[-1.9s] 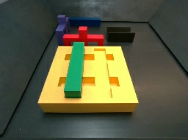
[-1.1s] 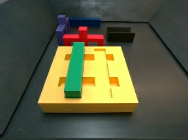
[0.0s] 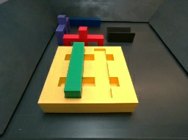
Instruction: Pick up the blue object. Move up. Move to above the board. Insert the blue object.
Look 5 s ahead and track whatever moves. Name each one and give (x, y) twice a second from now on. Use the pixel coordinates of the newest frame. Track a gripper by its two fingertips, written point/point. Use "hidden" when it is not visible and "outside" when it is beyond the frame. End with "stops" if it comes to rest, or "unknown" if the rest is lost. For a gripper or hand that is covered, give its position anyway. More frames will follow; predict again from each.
robot gripper: (95, 1)/(95, 0) (89, 3)/(89, 0) (88, 8)/(88, 4) (87, 14)/(87, 9) (86, 19)/(86, 13) (85, 20)/(85, 15) (84, 22)/(85, 17) (84, 23)/(84, 19) (84, 23)/(85, 20) (85, 23)/(85, 20) outside

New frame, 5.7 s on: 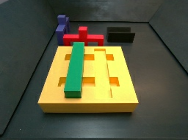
blue bar: hidden hidden hidden hidden hidden hidden (104, 10) (98, 32) (101, 53) (102, 64) (103, 67)
robot gripper: outside outside outside outside outside outside outside (86, 24)/(106, 24) (90, 44)/(109, 45) (92, 57)/(108, 57) (93, 60)/(109, 61)

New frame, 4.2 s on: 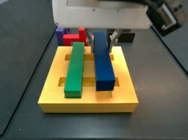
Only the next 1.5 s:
blue bar: (103, 61) (101, 66) (104, 68) (104, 68)
robot gripper: (93, 53)/(110, 53) (91, 60)/(108, 60) (95, 61)/(111, 61) (95, 61)/(111, 61)

